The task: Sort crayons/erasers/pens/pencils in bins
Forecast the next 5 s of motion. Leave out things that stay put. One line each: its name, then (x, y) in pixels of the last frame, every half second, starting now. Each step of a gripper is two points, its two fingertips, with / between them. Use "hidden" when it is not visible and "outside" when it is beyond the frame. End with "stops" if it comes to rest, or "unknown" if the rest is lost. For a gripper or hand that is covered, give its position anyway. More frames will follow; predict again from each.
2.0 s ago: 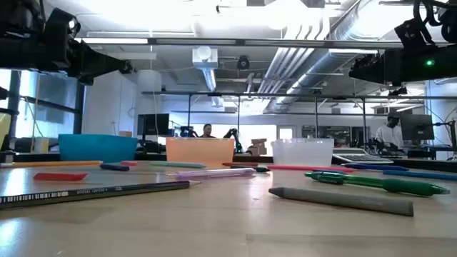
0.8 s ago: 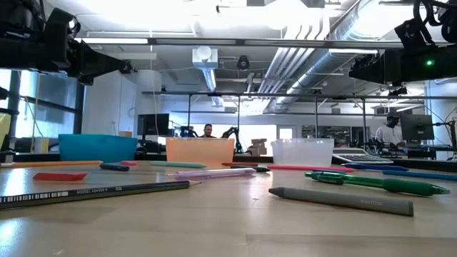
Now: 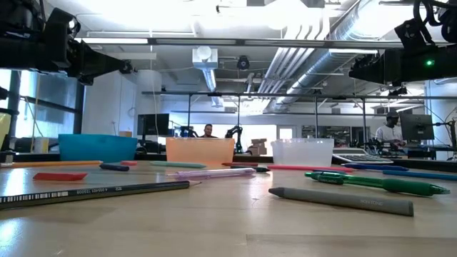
robot's left gripper: (125, 65)/(125, 65) (125, 61)/(125, 61) (126, 60)/(126, 60) (131, 68)/(131, 68) (134, 80)/(134, 80) (136, 87)/(136, 87) (149, 83)/(149, 83) (158, 93)/(158, 93) (158, 104)/(158, 104) (152, 118)/(152, 118) (144, 121)/(144, 121)

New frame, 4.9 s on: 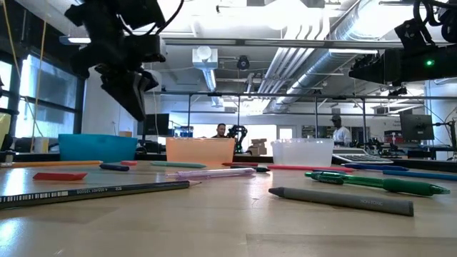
dark blue crayon: (114, 167) (114, 167) (114, 167) (114, 167) (112, 167) (111, 167) (117, 163) (145, 153) (182, 134) (205, 115) (212, 126)
robot's left gripper: (142, 120)/(142, 120) (131, 143)/(131, 143) (129, 157)/(120, 159) (121, 165)/(113, 167) (126, 166)/(119, 167) (121, 175)/(117, 176) (129, 165)/(128, 165) (156, 148)/(156, 148) (195, 136)/(195, 136) (219, 92)/(219, 92) (222, 122)/(222, 122)

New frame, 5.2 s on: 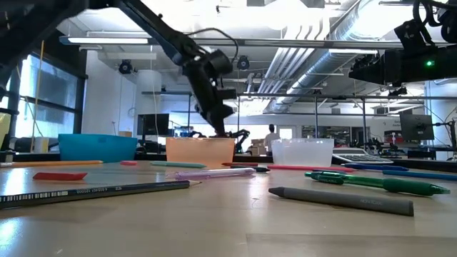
robot's left gripper: (222, 135)/(222, 135) (215, 151)/(216, 151) (214, 154)/(214, 154) (214, 139)/(216, 140) (231, 116)/(231, 116) (241, 104)/(242, 104) (253, 90)/(253, 90) (259, 82)/(260, 82) (263, 78)/(263, 78) (240, 94)/(240, 94) (222, 75)/(222, 75)

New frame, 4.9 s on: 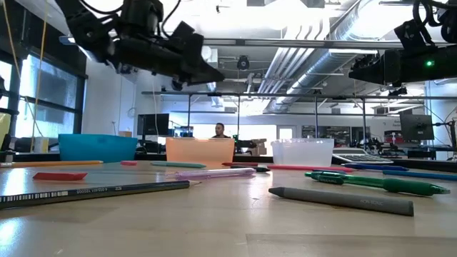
blue pen: (376, 167) (376, 167) (376, 167) (376, 167) (376, 167) (376, 167) (376, 167) (376, 167) (374, 163) (370, 154) (333, 118)
robot's left gripper: (224, 78)/(224, 78) (214, 73)/(214, 73) (214, 73)/(215, 73) (212, 75)/(212, 75) (210, 81)/(210, 81) stops
robot's right gripper: (348, 76)/(348, 76) (348, 76)/(348, 76) (349, 46)/(349, 46) (337, 70)/(337, 70) (346, 97)/(346, 97) (357, 126)/(367, 127) (361, 142)/(374, 143) (361, 158)/(374, 157) (366, 174)/(374, 172) (365, 164)/(366, 164) (324, 112)/(325, 113)

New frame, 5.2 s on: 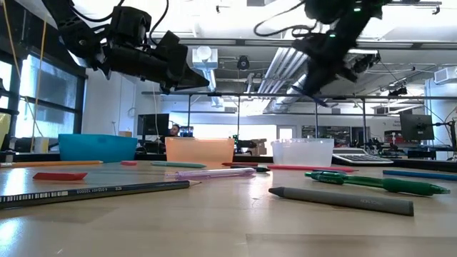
blue pen: (310, 96) (298, 136) hidden hidden hidden hidden hidden hidden hidden hidden hidden
robot's left gripper: (209, 84)/(209, 84) (209, 84)/(209, 84) (209, 84)/(209, 84) (209, 84)/(209, 84) (209, 84)/(209, 84) (210, 83)/(210, 83) (209, 91)/(209, 91) (209, 105)/(209, 105) (207, 107)/(207, 107) (203, 106)/(203, 106) (169, 108)/(169, 108)
robot's right gripper: (303, 95)/(303, 95) (296, 137)/(296, 137) (299, 154)/(299, 154) (296, 154)/(301, 153) (287, 109)/(287, 109) (282, 81)/(282, 81) (291, 84)/(291, 84) (288, 73)/(288, 73) (288, 74)/(288, 74) (293, 84)/(293, 84) (282, 64)/(282, 64)

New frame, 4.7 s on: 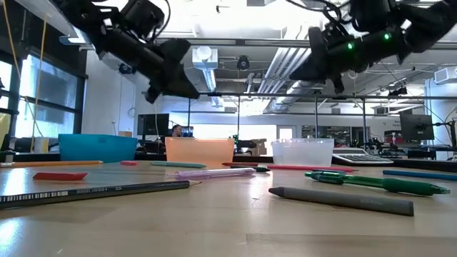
robot's left gripper: (198, 97)/(198, 97) (145, 123)/(145, 123) (124, 148)/(139, 145) (124, 164)/(143, 159) (119, 166)/(137, 162) (119, 166)/(128, 164) (126, 151)/(128, 151) (132, 125)/(133, 125) (121, 142)/(136, 143) (123, 160)/(138, 161) (125, 164)/(136, 165)
robot's right gripper: (288, 76)/(288, 76) (280, 56)/(280, 56) (280, 58)/(280, 58) (284, 63)/(284, 63) (287, 66)/(287, 66) stops

